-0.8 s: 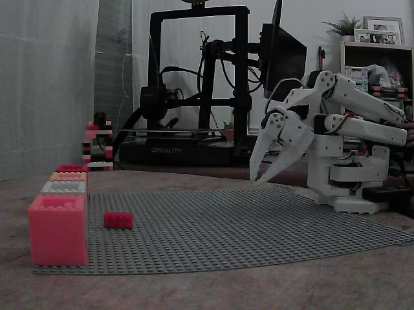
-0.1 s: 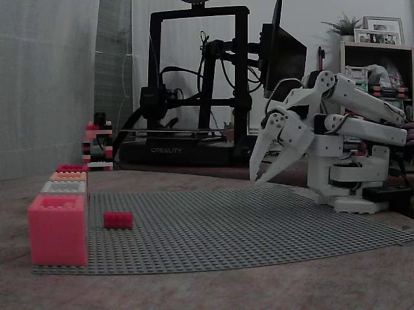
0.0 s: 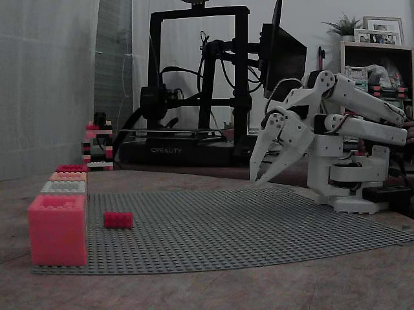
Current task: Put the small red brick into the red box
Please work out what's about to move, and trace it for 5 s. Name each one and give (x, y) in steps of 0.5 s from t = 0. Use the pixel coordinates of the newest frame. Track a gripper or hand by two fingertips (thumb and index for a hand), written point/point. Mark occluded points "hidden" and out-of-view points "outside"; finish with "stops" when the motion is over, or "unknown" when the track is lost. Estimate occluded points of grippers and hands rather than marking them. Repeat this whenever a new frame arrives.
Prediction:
small red brick: (118, 220) (118, 220) (118, 220) (118, 220) (118, 220) (120, 219) (124, 198) (114, 161) (92, 150) (76, 154) (75, 166)
human hand: (404, 125)/(406, 132) (401, 103)/(399, 110) (390, 98)/(386, 103) (380, 94)/(375, 97) (376, 95)/(372, 99) (375, 96)/(371, 99) (382, 92)/(377, 96) (378, 95)/(373, 99) (372, 99)/(367, 105) (368, 103)/(362, 109) (370, 100)/(365, 105)
gripper: (255, 183)/(255, 183) (204, 155)/(204, 155) (148, 179)/(140, 176) (134, 200)/(124, 199) (124, 215)/(113, 214) (128, 225)/(122, 225) (126, 208)/(123, 208) (128, 151)/(124, 148) (89, 160)/(85, 157) (73, 156)/(70, 153) (74, 162)/(68, 155)

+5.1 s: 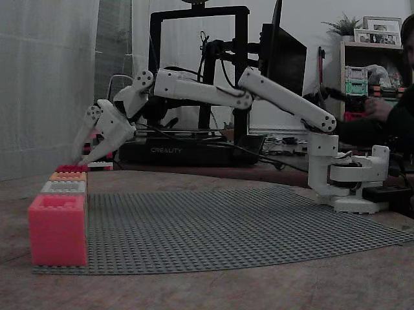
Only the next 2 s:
human hand: (371, 99)/(365, 104) (389, 92)/(384, 99) (404, 112)/(403, 119) (408, 126)/(408, 133) (408, 129)/(409, 136)
gripper: (76, 166)/(74, 164) (112, 125)/(112, 125) (218, 180)/(217, 180) (253, 185)/(252, 184) (255, 183)/(255, 183)

